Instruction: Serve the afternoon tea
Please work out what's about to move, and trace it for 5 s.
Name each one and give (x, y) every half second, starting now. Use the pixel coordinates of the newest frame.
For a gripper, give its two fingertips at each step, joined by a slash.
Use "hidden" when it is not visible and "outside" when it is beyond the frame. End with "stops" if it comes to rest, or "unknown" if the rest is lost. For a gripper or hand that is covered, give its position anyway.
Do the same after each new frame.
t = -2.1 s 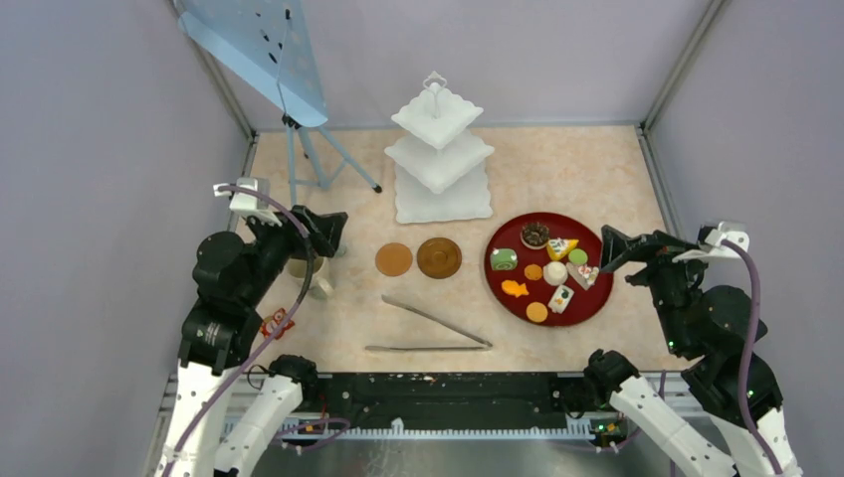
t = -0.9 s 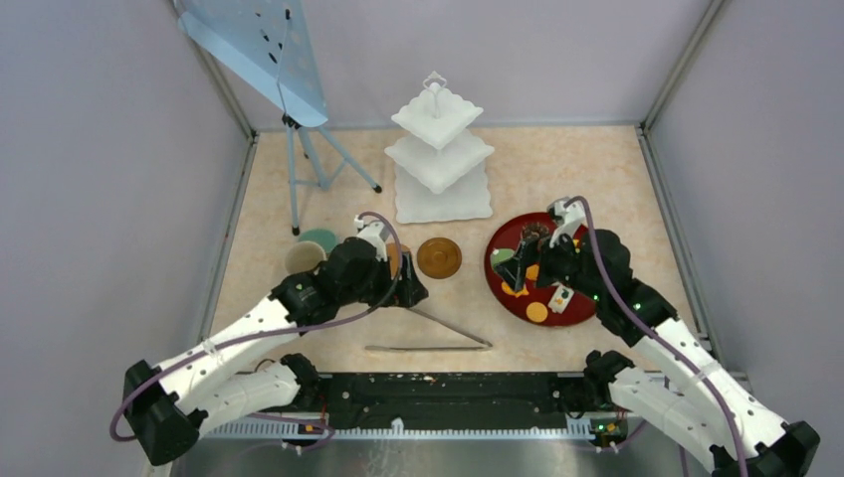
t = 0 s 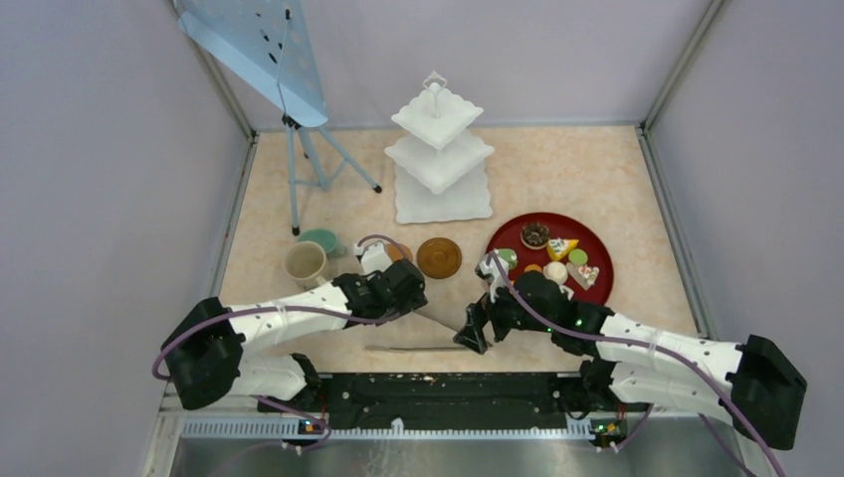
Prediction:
metal tongs: (433, 332) (433, 332) (433, 332) (428, 327) (423, 321) (424, 324) (427, 316) (434, 303) (468, 289) (537, 268) (544, 264)
robot's left gripper: (393, 310)/(422, 297) (386, 300)/(422, 289) (373, 251)/(411, 250) (346, 237)/(387, 238) (341, 237)/(383, 238) (333, 236)/(374, 236) (335, 236)/(376, 236) (340, 236)/(380, 238) (342, 230)/(383, 232) (386, 225)/(426, 234) (410, 225)/(448, 236)
robot's right gripper: (454, 337)/(474, 314) (452, 354)/(470, 324) (445, 356)/(459, 322) (430, 341)/(444, 311) (421, 344)/(434, 311) (420, 337)/(430, 313) (421, 325)/(430, 311) (431, 314)/(442, 306) (456, 294)/(469, 289) (534, 268)/(548, 269) (540, 264)/(555, 267)

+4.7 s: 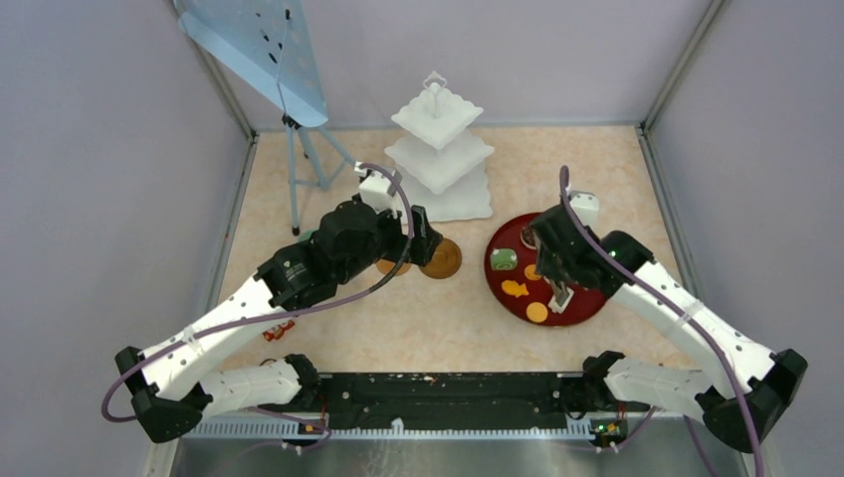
metal tongs: (545, 265) (543, 264) (541, 262) (539, 260) (539, 260) (540, 259) (541, 256) (526, 240) (504, 224) (490, 214) (484, 213)
chocolate donut: (534, 235) (534, 235) (534, 235) hidden hidden hidden hidden (512, 208) (486, 189) (475, 179) (470, 177)
robot's left gripper: (402, 225)/(441, 235) (407, 224)/(445, 235) (404, 217)/(443, 228) (400, 217)/(439, 227) (398, 215)/(437, 225) (396, 215)/(435, 224) (396, 215)/(435, 224) (395, 213)/(435, 222) (392, 207)/(432, 215) (389, 206)/(429, 213) (384, 202)/(426, 210)
robot's right gripper: (544, 263)/(558, 265) (539, 264)/(556, 268) (535, 262)/(554, 266) (532, 259)/(552, 262) (532, 262)/(553, 262) (536, 259)/(551, 259) (535, 257)/(549, 257) (531, 251)/(544, 250) (500, 225)/(512, 223) (486, 212)/(498, 209) (480, 207)/(491, 204)

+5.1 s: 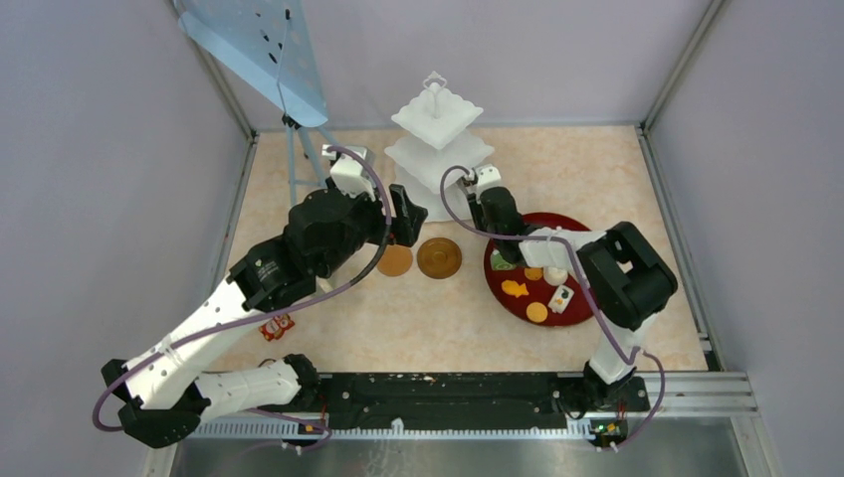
metal tongs: (483, 213) (481, 213) (481, 212) (481, 211) (488, 211) (507, 226) (529, 255) (535, 280) (528, 289) (522, 282) (520, 271)
robot's right gripper: (480, 211)/(490, 207) (478, 210)/(490, 205) (476, 207)/(491, 201) (475, 205)/(492, 197) (482, 205)/(500, 198) (500, 227)/(519, 222) (527, 264)/(547, 263) (529, 281)/(548, 286) (520, 290)/(536, 299) (515, 280)/(529, 289) (512, 270)/(527, 277)

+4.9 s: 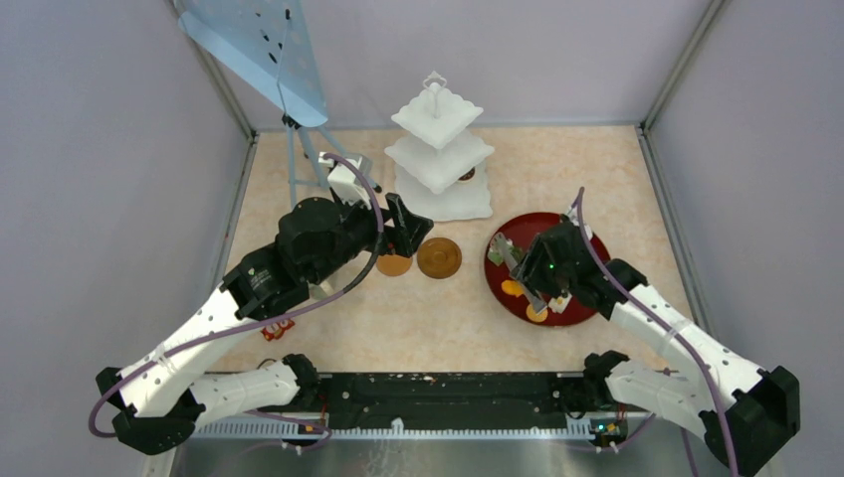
metal tongs: (521, 271) (517, 271) (527, 269) (520, 264) (524, 258) (523, 254) (510, 237) (487, 224) (480, 220) stops
green roll cake: (498, 250) (498, 246) (509, 243) (509, 241) hidden hidden (487, 199) (470, 191) stops
robot's right gripper: (514, 272)/(528, 280) (513, 274)/(529, 279) (522, 270)/(537, 273) (514, 271)/(532, 271) (520, 268)/(536, 268) (526, 265)/(536, 264) (514, 240)/(523, 238) (484, 229)/(492, 227) (482, 225)/(490, 222) stops

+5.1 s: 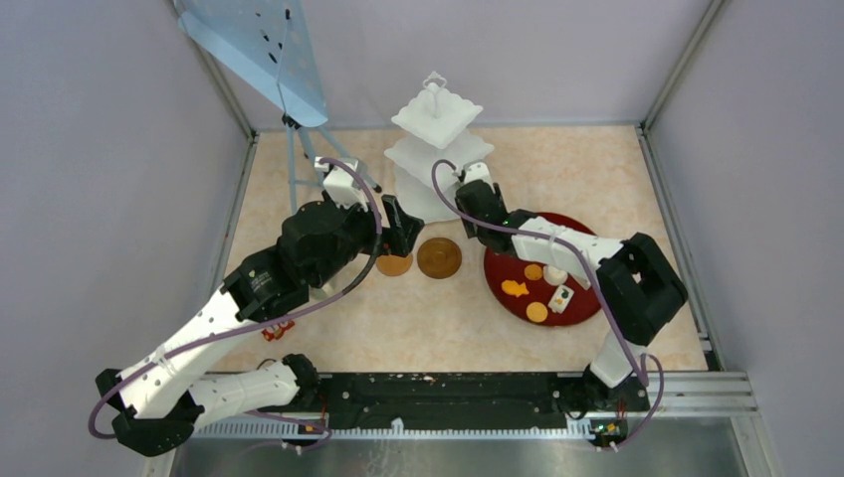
metal tongs: (476, 217) (484, 215) (526, 238) (571, 260) (567, 261) (548, 256) (548, 258) (548, 257) (548, 254) (548, 253) (541, 248)
yellow cake slice: hidden hidden hidden (561, 244) (551, 236) (531, 231) (535, 235) (537, 236) (538, 236) (538, 236) (527, 230)
robot's right gripper: (476, 219)/(492, 214) (478, 215)/(495, 210) (519, 239)/(538, 236) (567, 265)/(583, 270) (564, 262)/(582, 272) (541, 257)/(557, 262) (538, 261)/(556, 267) (540, 252)/(557, 256) (541, 253)/(557, 256) (542, 256)/(555, 258) (545, 250)/(556, 251)

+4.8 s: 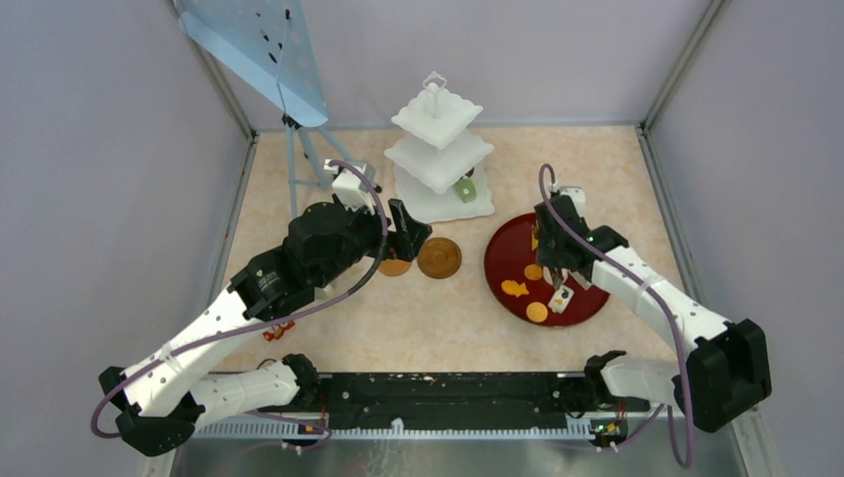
metal tongs: (550, 250) (522, 244) (482, 236) (474, 223) (473, 220) (473, 218) (485, 225) (497, 229) (510, 232) (513, 238) (508, 241)
yellow cake slice: (539, 235) (503, 221) (460, 218) (451, 207) (450, 204) stops
robot's right gripper: (545, 255)/(557, 256) (518, 246)/(529, 245) (478, 240)/(487, 237) (470, 227)/(479, 224) (466, 224)/(477, 220) (463, 222)/(478, 216) (473, 220)/(485, 217) (505, 241)/(513, 240) (515, 238)/(523, 238) (507, 240)/(515, 240) (503, 244)/(510, 243)

